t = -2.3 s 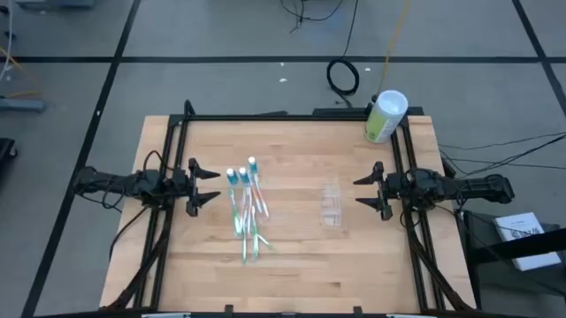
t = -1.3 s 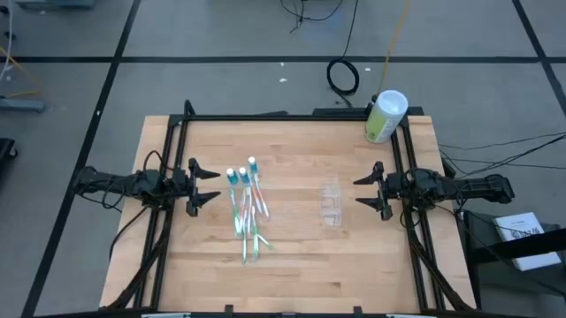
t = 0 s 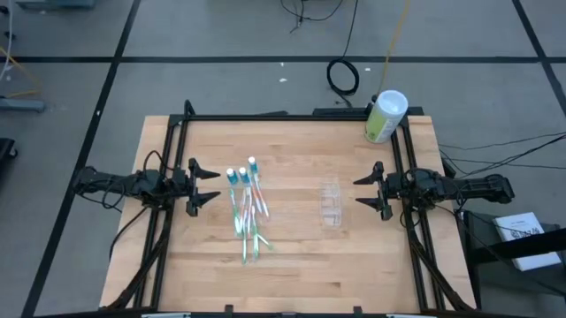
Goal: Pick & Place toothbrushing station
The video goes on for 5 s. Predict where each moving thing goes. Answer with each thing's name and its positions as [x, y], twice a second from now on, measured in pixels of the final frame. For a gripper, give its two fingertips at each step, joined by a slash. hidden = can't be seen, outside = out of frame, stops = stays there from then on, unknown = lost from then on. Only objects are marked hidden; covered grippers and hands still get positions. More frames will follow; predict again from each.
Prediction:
robot's left gripper: [221, 176]/[221, 194] [221, 176]/[221, 194] [221, 176]/[221, 194] [221, 176]/[221, 194] [221, 176]/[221, 194] [221, 176]/[221, 193] [222, 175]/[224, 191] [223, 165]/[231, 178] [227, 163]/[237, 175] stops

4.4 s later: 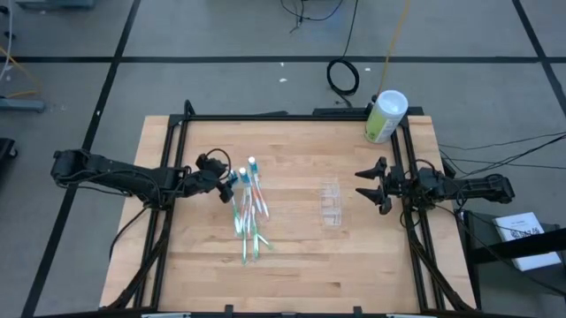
robot's left gripper: [229, 166]/[238, 178] [229, 166]/[238, 177] [231, 169]/[237, 177] [226, 172]/[232, 179] [223, 179]/[229, 185] [225, 176]/[231, 183] [228, 175]/[234, 182] [229, 175]/[235, 181] [231, 172]/[237, 179] [233, 174]/[236, 178] [238, 174]/[240, 177]

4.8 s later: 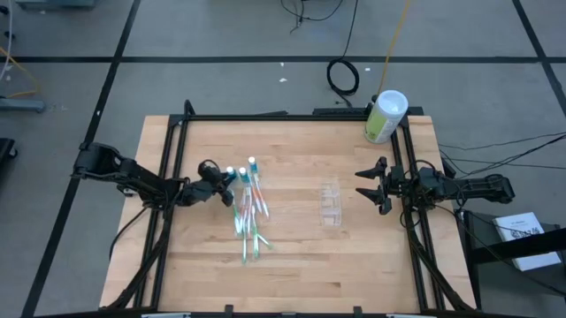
small blue bottle with white cap: [232, 175] [235, 174] [244, 176] [274, 188] [296, 194] [300, 194] [300, 194] [300, 193] [301, 193] [304, 191] [316, 187]
robot's left gripper: [234, 175]/[236, 177] [239, 174]/[241, 177] [249, 176]/[251, 180] [280, 187]/[280, 191] [304, 193]/[305, 197] [305, 193]/[305, 197] [305, 192]/[305, 196] [305, 192]/[305, 197] [305, 192]/[305, 197] [306, 191]/[306, 196] [303, 179]/[305, 198]
robot's right gripper: [356, 189]/[355, 176] [356, 189]/[355, 176] [356, 188]/[356, 175] [346, 191]/[346, 177] [324, 197]/[324, 182] [307, 198]/[308, 182] [303, 197]/[304, 183] [302, 194]/[302, 186] [303, 194]/[303, 187] [306, 192]/[306, 187] [321, 185]/[322, 180]

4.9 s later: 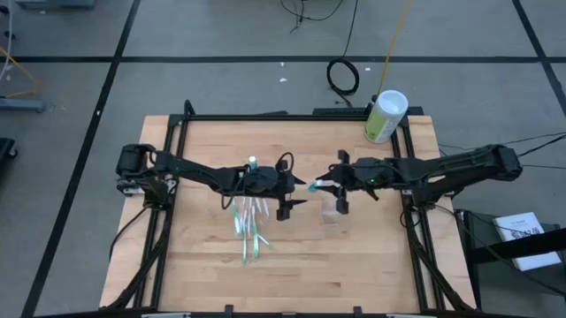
small blue bottle with white cap: [315, 186] [319, 191] [322, 196] [325, 201] stops
robot's left gripper: [305, 183]/[306, 200] [284, 164]/[287, 187] [276, 157]/[282, 178] [276, 157]/[282, 178] [276, 158]/[282, 178] [273, 161]/[280, 182] [243, 168]/[253, 185] [244, 170]/[251, 187] [246, 170]/[252, 187] [248, 177]/[252, 188] [249, 179]/[252, 187]
robot's right gripper: [317, 185]/[317, 180] [327, 192]/[328, 187] [326, 196]/[327, 191] [324, 199]/[325, 194] [324, 200]/[325, 192] [326, 196]/[327, 184] [328, 191]/[329, 180] stops

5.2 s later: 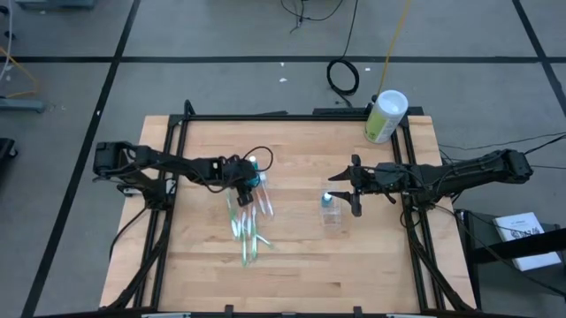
small blue bottle with white cap: [255, 180] [258, 182] [262, 185] [265, 189] [268, 187] [268, 189] stops
orange and white toothbrush: [249, 214] [251, 214] [254, 215] [260, 217] [262, 215] stops
robot's left gripper: [251, 178]/[254, 186] [255, 175]/[257, 184] [263, 182]/[262, 192] [267, 187]/[267, 197] stops
robot's right gripper: [328, 191]/[329, 180] [328, 191]/[328, 180] [319, 190]/[319, 178] [311, 191]/[312, 179] [310, 189]/[311, 177] [294, 194]/[295, 180] [279, 193]/[279, 177] [280, 196]/[279, 181] [278, 195]/[277, 181] stops

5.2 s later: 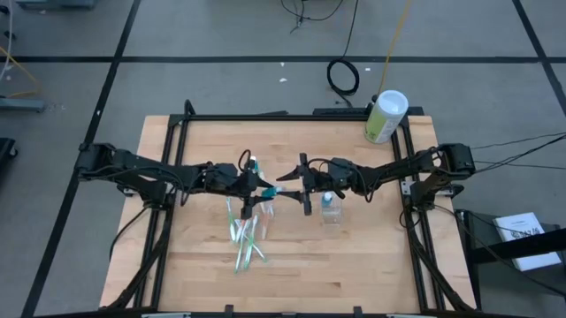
small blue bottle with white cap: [272, 191] [273, 189] [273, 189] [273, 189] [273, 189] [280, 190] [305, 198] [330, 194] [334, 195] [339, 196] [340, 197]
robot's left gripper: [274, 188]/[274, 198] [274, 185]/[274, 195] [274, 185]/[274, 196] [274, 185]/[274, 196] [273, 181]/[275, 195] [271, 173]/[273, 195] stops
robot's right gripper: [277, 191]/[277, 180] [278, 192]/[278, 182] [278, 191]/[278, 182] [278, 190]/[278, 184] [278, 190]/[278, 184] [283, 187]/[283, 181] [312, 201]/[311, 195] [332, 192]/[333, 186] [340, 188]/[341, 182] [339, 195]/[340, 190] [339, 198]/[340, 193]

